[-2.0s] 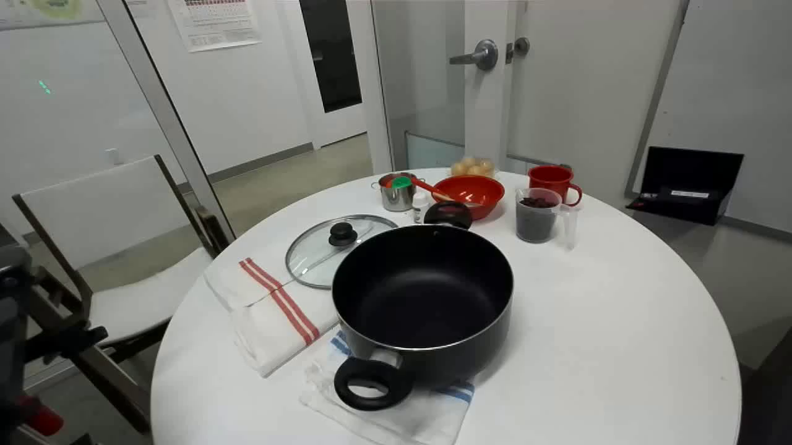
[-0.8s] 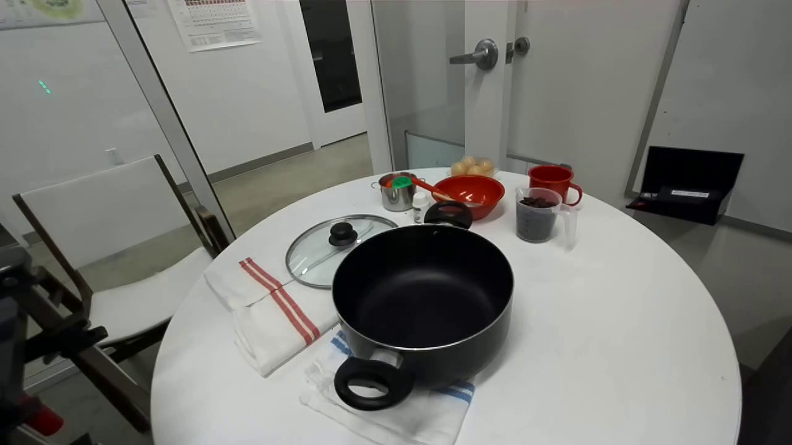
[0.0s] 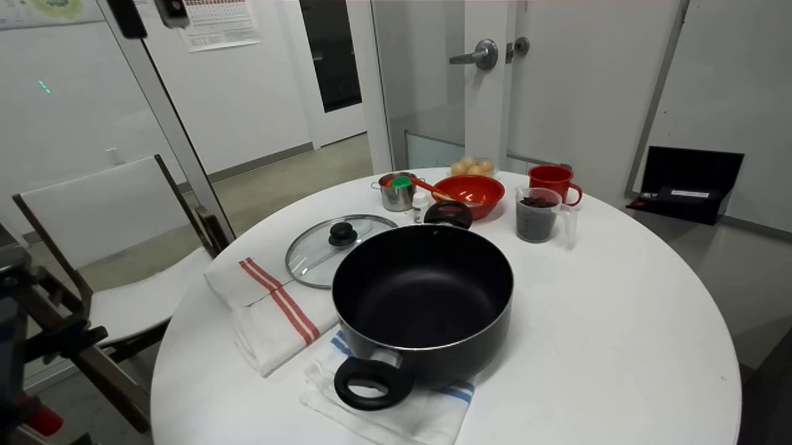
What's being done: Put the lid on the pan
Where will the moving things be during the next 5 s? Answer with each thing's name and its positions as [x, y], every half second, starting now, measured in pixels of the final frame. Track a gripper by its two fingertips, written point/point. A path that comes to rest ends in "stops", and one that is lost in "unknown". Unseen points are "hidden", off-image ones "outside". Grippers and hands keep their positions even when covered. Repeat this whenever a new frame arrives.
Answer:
glass lid with black knob: [343, 251] [343, 251] [343, 251] [343, 251] [343, 251] [343, 251] [343, 251] [344, 249] [343, 241] [341, 218] [356, 203]
gripper: [183, 27]/[145, 39] [272, 134]/[229, 133] [323, 176]/[280, 173] [348, 198]/[308, 193] [356, 217]/[319, 211] [359, 229]/[323, 223] [362, 235]/[327, 229] [355, 235]/[336, 232] [353, 227]/[334, 224] [349, 203]/[330, 201] [362, 184]/[342, 183]

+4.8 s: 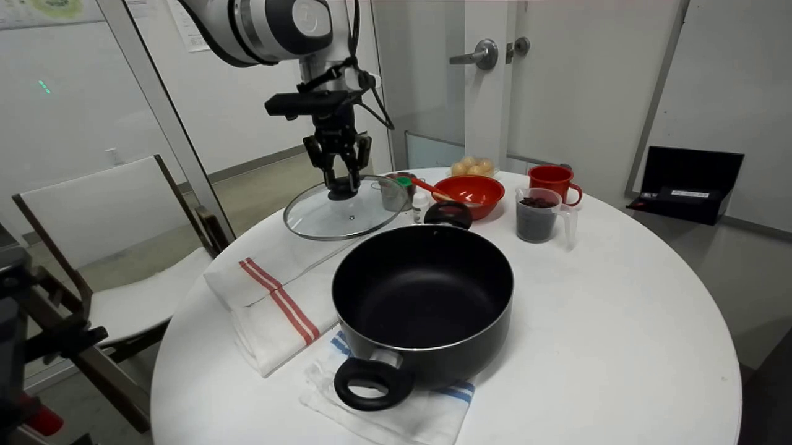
glass lid with black knob: [346, 208] [371, 195] [387, 196] [402, 198] [403, 218] [403, 237] [404, 250] [407, 260] [410, 269] [415, 275] [420, 275]
gripper: [354, 191]/[334, 190] [379, 176]/[357, 175] [402, 168]/[378, 167] [411, 171]/[386, 169] [412, 189]/[386, 184] [411, 209]/[386, 201] [411, 223]/[387, 213] [409, 242]/[385, 230] [415, 249]/[391, 237] [424, 249]/[400, 237] [429, 251]/[405, 239]

